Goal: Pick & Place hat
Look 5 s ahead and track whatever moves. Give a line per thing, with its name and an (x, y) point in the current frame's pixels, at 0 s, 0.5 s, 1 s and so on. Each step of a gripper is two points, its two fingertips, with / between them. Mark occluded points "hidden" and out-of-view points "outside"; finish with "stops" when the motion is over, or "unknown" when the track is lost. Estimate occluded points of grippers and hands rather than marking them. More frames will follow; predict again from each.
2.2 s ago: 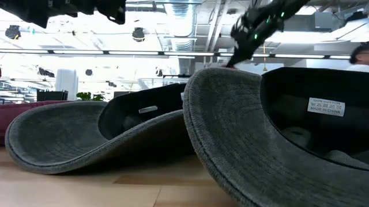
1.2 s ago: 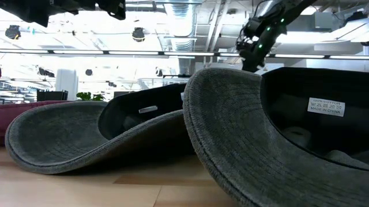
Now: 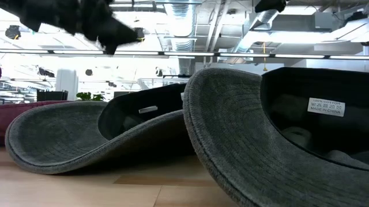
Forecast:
maroon baseball cap: (32, 122) (32, 122) (32, 122) (32, 122) (32, 122) (34, 118) (47, 101) (47, 62) (46, 50) (56, 52) (49, 54)
robot's left gripper: (139, 42)/(136, 36) (89, 47)/(78, 33) outside outside (0, 91)/outside (1, 122)/outside (24, 120)/(23, 120) outside outside outside outside
robot's right gripper: (255, 10)/(254, 12) (258, 17)/(257, 20) (267, 26)/(265, 29) (261, 13)/(258, 18) (262, 13)/(259, 18) (263, 17)/(260, 21) (263, 11)/(259, 16) outside outside outside outside

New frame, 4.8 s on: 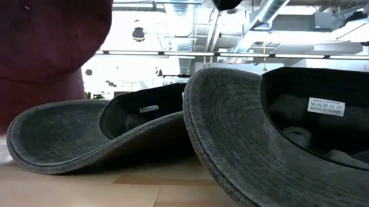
maroon baseball cap: (46, 56) (55, 51) (63, 45) (64, 44) (64, 45) (68, 45) (89, 36) (138, 33) (181, 34) (173, 38) (189, 33)
dark grey baseball cap: (111, 131) (111, 131) (111, 131) (111, 131) (111, 131) (113, 131) (123, 131) (125, 133) stops
dark grey baseball cap with white label: (286, 136) (286, 136) (286, 136) (286, 136) (286, 136) (286, 136) (287, 135) (290, 134) stops
robot's left gripper: outside outside outside outside outside outside (81, 3)/outside outside outside outside outside

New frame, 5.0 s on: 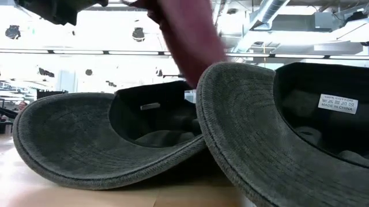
maroon baseball cap: (189, 33) (190, 31) (205, 31) (228, 35) (233, 35) (241, 32) (257, 28) (251, 29) (245, 31) (238, 36) (229, 41)
dark grey baseball cap with white label: (293, 133) (293, 133) (295, 131) (295, 131) (295, 132) (299, 128) stops
robot's left gripper: outside outside outside (186, 1)/outside outside outside outside outside outside stops
robot's right gripper: outside outside outside outside outside outside outside outside outside outside (237, 9)/(237, 9)

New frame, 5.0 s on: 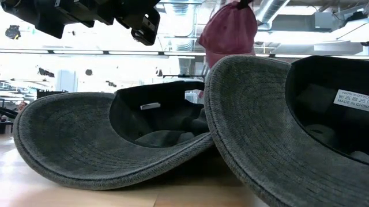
maroon baseball cap: (229, 41) (228, 55) (225, 69) (224, 79) (225, 81) stops
dark grey baseball cap with white label: (299, 129) (299, 129) (299, 129) (299, 129) (299, 129) (299, 129) (299, 129) (299, 129) (299, 129) (297, 143) (298, 140)
robot's right gripper: (237, 9)/(237, 9) (235, 23)/(235, 23) (228, 44)/(228, 44) (224, 60)/(224, 60) (228, 67)/(228, 67) (228, 70)/(229, 70) (242, 56)/(244, 56) outside/(271, 6) outside (309, 96)/(308, 97) (315, 85)/(313, 90)

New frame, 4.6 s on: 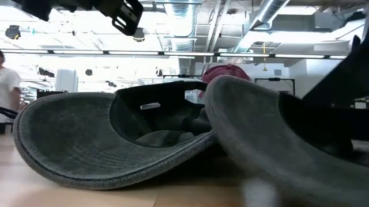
dark grey baseball cap: (124, 135) (124, 135) (124, 135) (124, 135) (123, 136) (123, 136) (129, 128) (136, 120) (115, 106) (116, 85) (113, 75)
dark grey baseball cap with white label: (297, 146) (298, 138) (300, 131) (300, 129) stops
robot's left gripper: outside (118, 0)/outside (136, 58)/(131, 51) (138, 79)/(133, 76) (140, 97)/(136, 94) (137, 89)/(130, 85) (140, 97)/(135, 95) (149, 95)/(149, 94) (142, 46)/(142, 45) (131, 21)/(131, 21) outside
robot's right gripper: (307, 108)/(307, 109) (318, 83)/(315, 89) (303, 66)/(300, 73) (303, 62)/(299, 69) (303, 62)/(299, 69) (303, 62)/(300, 69) (304, 62)/(299, 69) (303, 61)/(299, 68) (299, 57)/(296, 64) (288, 46)/(288, 53) (240, 34)/(247, 41)

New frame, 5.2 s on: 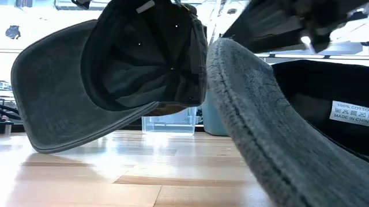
dark grey baseball cap: (112, 71) (112, 71) (107, 70) (126, 68) (154, 63) (174, 52) (192, 41) (195, 28) (192, 30) (192, 34) (190, 34)
robot's left gripper: outside outside outside outside outside (131, 5)/(131, 5) (138, 18)/(138, 18) (160, 32)/(160, 31) (165, 35)/(165, 30) (173, 44)/(175, 40) (168, 47)/(172, 46)
robot's right gripper: (221, 47)/(231, 53) (184, 40)/(207, 53) (177, 54)/(198, 61) (189, 50)/(190, 50) outside outside outside outside outside outside outside

